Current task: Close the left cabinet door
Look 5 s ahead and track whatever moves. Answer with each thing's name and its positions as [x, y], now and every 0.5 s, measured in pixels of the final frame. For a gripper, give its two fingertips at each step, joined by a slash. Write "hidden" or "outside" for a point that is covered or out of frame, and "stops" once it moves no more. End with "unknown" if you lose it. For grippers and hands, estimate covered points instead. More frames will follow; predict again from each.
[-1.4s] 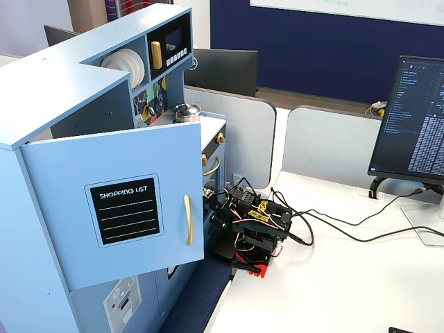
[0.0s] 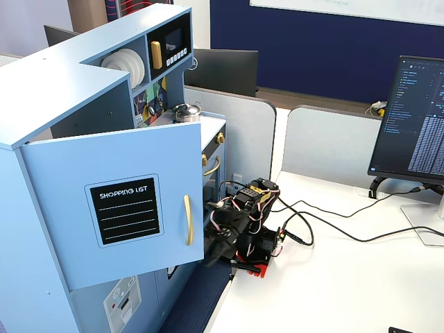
blue cabinet door with shopping list: [121, 202] [121, 202] [121, 202] [121, 202] [119, 198] [112, 191] [103, 184] [93, 179] [88, 178] stops
black robot gripper: [202, 262]/[207, 266] [226, 269]/[233, 275] [225, 282]/[236, 287] [198, 287]/[211, 290] [187, 275]/[198, 280] [167, 255]/[175, 261] [147, 233]/[152, 239] [133, 216]/[136, 223] [134, 213]/[136, 219] [157, 213]/[159, 219] [191, 217]/[194, 222]

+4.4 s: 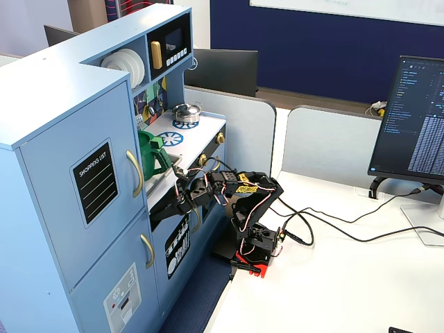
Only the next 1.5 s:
black robot gripper: [149, 212]/[151, 219] [187, 214]/[190, 219] [206, 228]/[208, 233] [206, 229]/[208, 234]

